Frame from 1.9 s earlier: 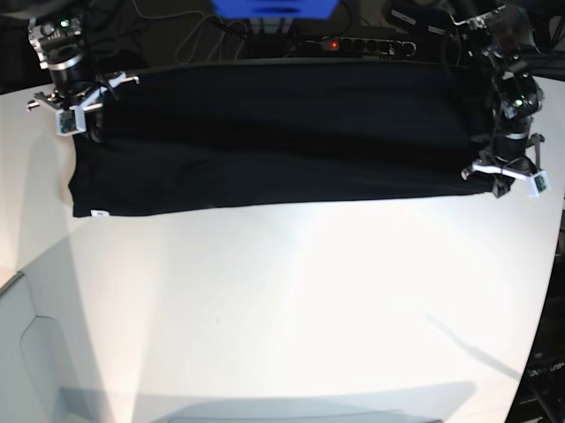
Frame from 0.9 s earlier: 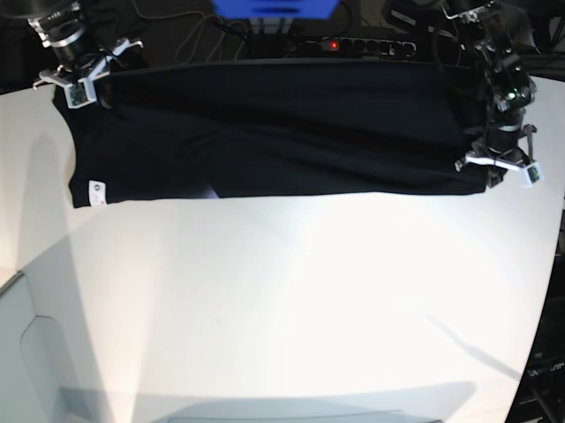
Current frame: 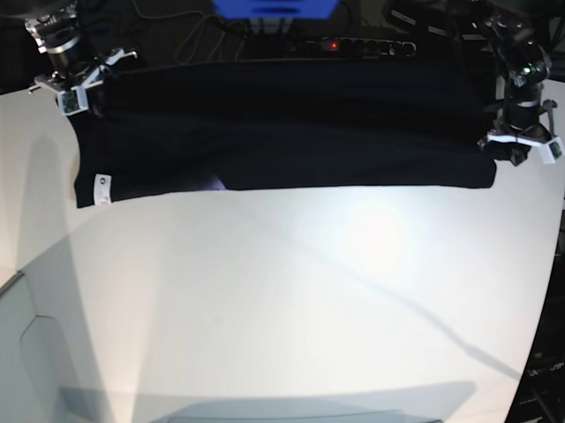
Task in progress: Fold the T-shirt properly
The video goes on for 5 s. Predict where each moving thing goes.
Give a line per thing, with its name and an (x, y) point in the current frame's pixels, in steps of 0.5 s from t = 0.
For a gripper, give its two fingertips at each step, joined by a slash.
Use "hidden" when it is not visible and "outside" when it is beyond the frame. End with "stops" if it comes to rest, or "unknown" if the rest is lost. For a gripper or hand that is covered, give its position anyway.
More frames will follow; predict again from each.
robot's left gripper: (516, 162)/(515, 163) (513, 147)/(512, 147) (513, 135)/(505, 139) (518, 128)/(502, 137) (535, 138)/(519, 148) (535, 135)/(519, 145) (538, 133)/(512, 151) (489, 119)/(459, 132) (490, 110)/(461, 123) (478, 120)/(472, 123) (479, 133)/(476, 134)
robot's right gripper: (103, 112)/(100, 113) (104, 110)/(102, 110) (114, 107)/(104, 110) (81, 122)/(57, 125) (95, 130)/(70, 131) (129, 108)/(106, 111) (101, 116)/(79, 118) (100, 121)/(78, 122) (100, 121)/(78, 123) (100, 121)/(78, 122) (97, 133)/(76, 134)

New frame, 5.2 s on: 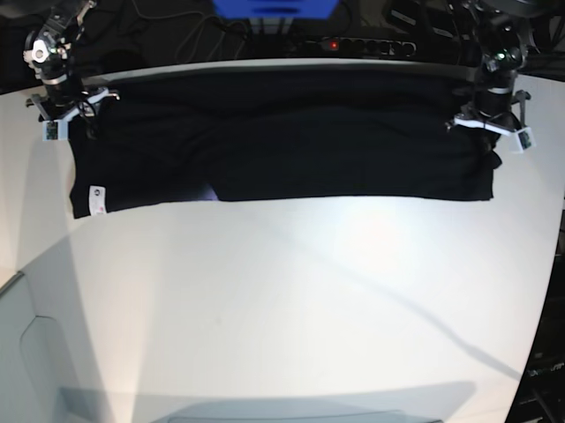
black T-shirt: (278, 137) (237, 139) (220, 141) (213, 141) stops
robot's left gripper: (484, 150)/(480, 151) (361, 158)/(356, 157) (271, 167)/(266, 166) (237, 153)/(233, 151) (224, 151)/(220, 148) (221, 179)/(195, 161) (285, 151)/(259, 136) (233, 131)/(214, 111) (224, 174)/(201, 154) (305, 155)/(281, 139) (220, 135)/(203, 114)

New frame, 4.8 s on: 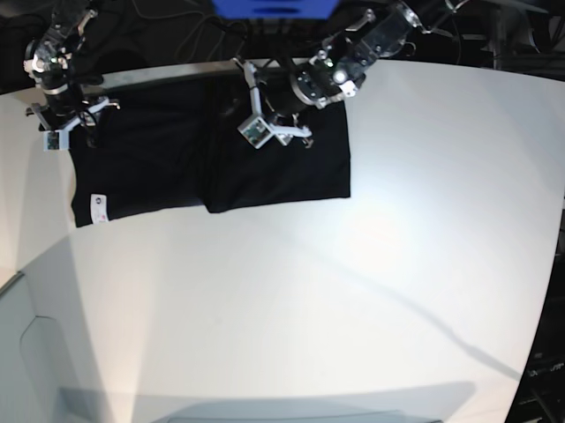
black T-shirt: (212, 144) (213, 144) (214, 145) (214, 145) (216, 145) (219, 145) (220, 144) (219, 142) (221, 141) (258, 137) (277, 137)
robot's left gripper: (243, 132)/(225, 110) (192, 156)/(174, 135) (359, 222)/(332, 217) (449, 168)/(427, 173) (421, 159)/(399, 163) (413, 167)/(393, 172) (412, 174)/(391, 179) (407, 175)/(387, 181) (373, 184)/(351, 187) (358, 188)/(337, 190) (370, 191)/(347, 193)
robot's right gripper: (97, 142)/(76, 144) (97, 144)/(76, 145) (79, 175)/(56, 175) (81, 174)/(60, 173) (92, 167)/(71, 166) (105, 166)/(101, 167) (73, 174)/(69, 174) (72, 186)/(69, 187) (185, 176)/(181, 178) (289, 155)/(286, 158) (308, 143)/(305, 146)

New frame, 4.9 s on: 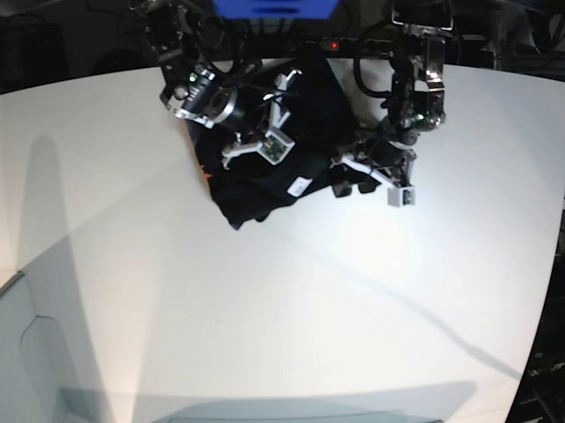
black T-shirt: (276, 137) (277, 138) (282, 142) (286, 145) (290, 147) (290, 147) (290, 147) (290, 147) (290, 147) (299, 155) (314, 155)
robot's left gripper: (360, 191)/(338, 193) (402, 151)/(393, 153) (352, 159)/(352, 159) (354, 188)/(354, 188) (405, 182)/(402, 183) (460, 175)/(445, 184) (375, 192)/(357, 196) (367, 186)/(335, 187) (353, 205)/(323, 206) (350, 216)/(348, 216) (389, 196)/(387, 196)
robot's right gripper: (307, 139)/(304, 143) (306, 148)/(304, 151) (322, 145)/(320, 149) (336, 157)/(333, 161) (341, 145)/(329, 167) (315, 178)/(294, 205) (270, 181)/(246, 203) (267, 178)/(242, 201) (267, 180)/(243, 203) stops

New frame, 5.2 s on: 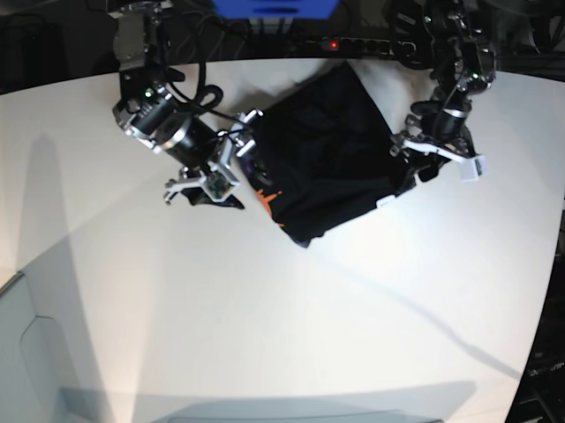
black T-shirt: (321, 153) (321, 153) (322, 149) (324, 139) (326, 135) stops
robot's left gripper: (418, 181)/(398, 188) (483, 144)/(453, 163) (441, 145)/(415, 165) (410, 191)/(382, 210) (466, 179)/(434, 194) (381, 147)/(344, 150) (362, 145)/(315, 136) (356, 154)/(326, 145) (347, 150)/(335, 148) (356, 131)/(355, 131) (373, 109)/(372, 109)
robot's right gripper: (268, 180)/(244, 203) (319, 141)/(299, 169) (310, 148)/(302, 160) (327, 112)/(325, 117) (322, 114)/(308, 141) (270, 154)/(250, 177) (254, 163)/(233, 184) (250, 169)/(229, 190) (250, 169)/(229, 190) (250, 168)/(229, 190) (256, 169)/(234, 191)

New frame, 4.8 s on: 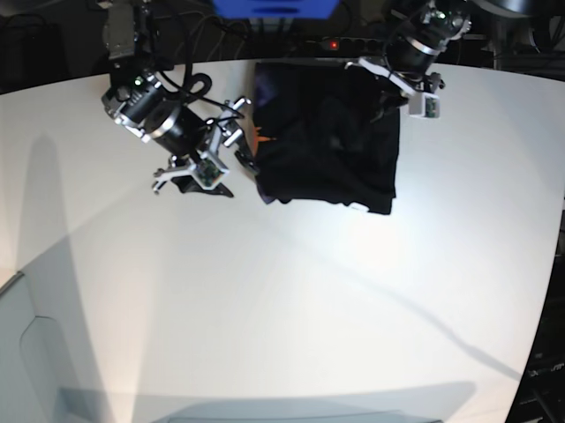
black T-shirt: (326, 134) (327, 133) (327, 133) (326, 133) (326, 133) (326, 133) (327, 133) (332, 130) (349, 124) stops
robot's left gripper: (365, 118)/(363, 118) (386, 108)/(385, 108) (392, 109)/(390, 108) (429, 110)/(395, 106) (399, 110)/(366, 104) (392, 104)/(370, 101) (388, 103)/(386, 103) (404, 92)/(402, 92) (424, 97)/(417, 99) (451, 138)/(431, 144) (418, 208)/(398, 214)
robot's right gripper: (255, 170)/(234, 191) (259, 173)/(237, 194) (260, 178)/(238, 199) (260, 185)/(238, 207) stops

